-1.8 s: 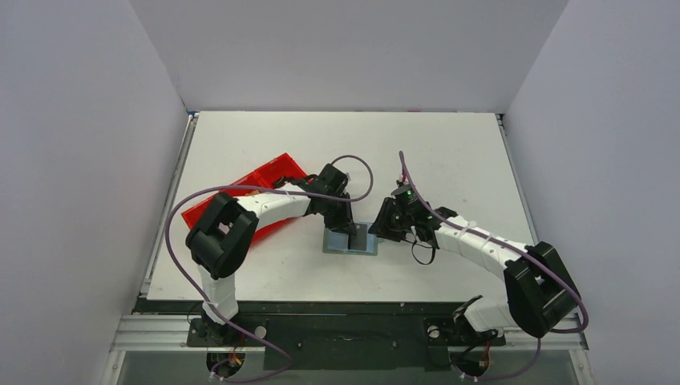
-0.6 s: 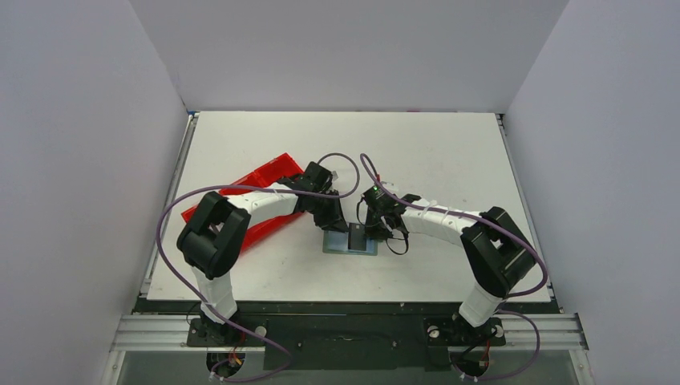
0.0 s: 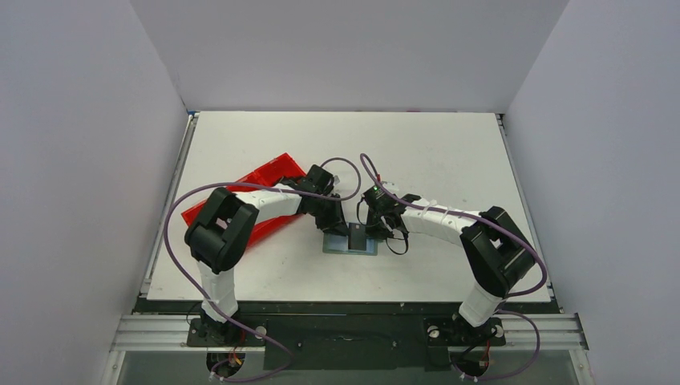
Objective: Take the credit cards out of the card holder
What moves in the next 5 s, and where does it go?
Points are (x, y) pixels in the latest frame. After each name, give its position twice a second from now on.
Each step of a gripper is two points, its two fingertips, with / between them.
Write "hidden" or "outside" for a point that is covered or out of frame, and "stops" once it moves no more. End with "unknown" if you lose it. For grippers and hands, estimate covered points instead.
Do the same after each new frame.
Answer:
black credit card: (358, 236) (358, 236) (358, 236) (354, 236) (353, 236) (353, 236) (353, 236) (353, 236) (353, 236) (344, 235) (335, 230)
robot's left gripper: (347, 233)/(348, 233) (349, 234)/(351, 234) (351, 234)/(351, 234) (347, 234)/(347, 234) (345, 234)/(345, 234) (341, 235)/(342, 234) (339, 234)/(342, 232) (345, 235)/(347, 234) (346, 234)/(346, 234) (336, 233)/(336, 233) (329, 229)/(329, 229)

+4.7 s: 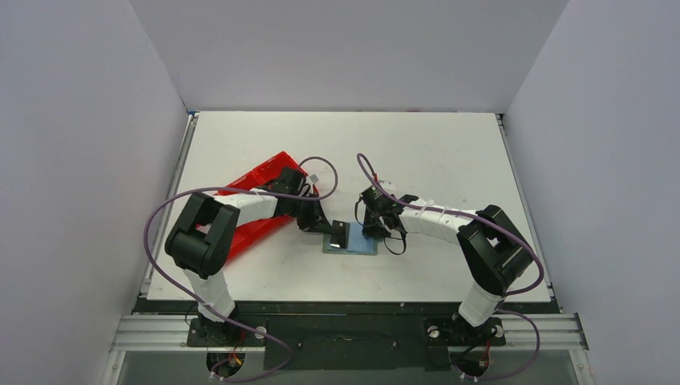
black credit card: (339, 234) (332, 226) (326, 218) (315, 207) (303, 198) (292, 189) hidden hidden hidden hidden (291, 188)
robot's left gripper: (333, 231)/(333, 231) (327, 226)/(327, 226) (322, 218)/(322, 218) (300, 194)/(300, 194) (281, 171)/(281, 171) (279, 177)/(280, 177) (270, 177)/(279, 169) (279, 173)/(292, 167) (312, 215)/(324, 214) (319, 241)/(331, 239) (327, 242)/(335, 241)
robot's right gripper: (366, 235)/(366, 235) (366, 234)/(366, 234) (362, 225)/(371, 227) (360, 200)/(375, 203) (364, 196)/(380, 200) (368, 197)/(384, 201) (370, 201)/(386, 205) (370, 211)/(387, 214) (363, 230)/(379, 231) (366, 236)/(380, 237) (369, 246)/(380, 246)

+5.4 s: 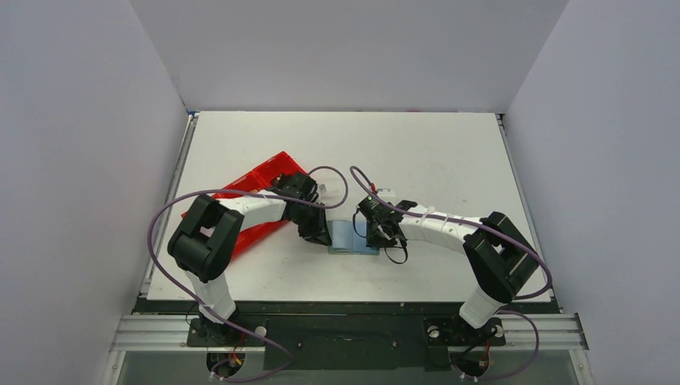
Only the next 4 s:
green card holder with blue sleeves: (353, 237) (355, 236) (362, 235) (365, 235) stops
robot's left gripper: (330, 243)/(331, 243) (332, 240)/(332, 240) (346, 233)/(346, 233) (356, 229)/(358, 229) (358, 230)/(369, 228) (366, 230)/(379, 227) (367, 233)/(381, 228) (360, 218)/(376, 214) (314, 171)/(331, 168)
robot's right gripper: (371, 245)/(376, 245) (371, 245)/(375, 245) (368, 244)/(372, 244) (372, 240)/(376, 241) (379, 228)/(382, 229) (391, 220)/(394, 221) (393, 222)/(396, 223) (385, 208)/(399, 213) (377, 184)/(393, 191)

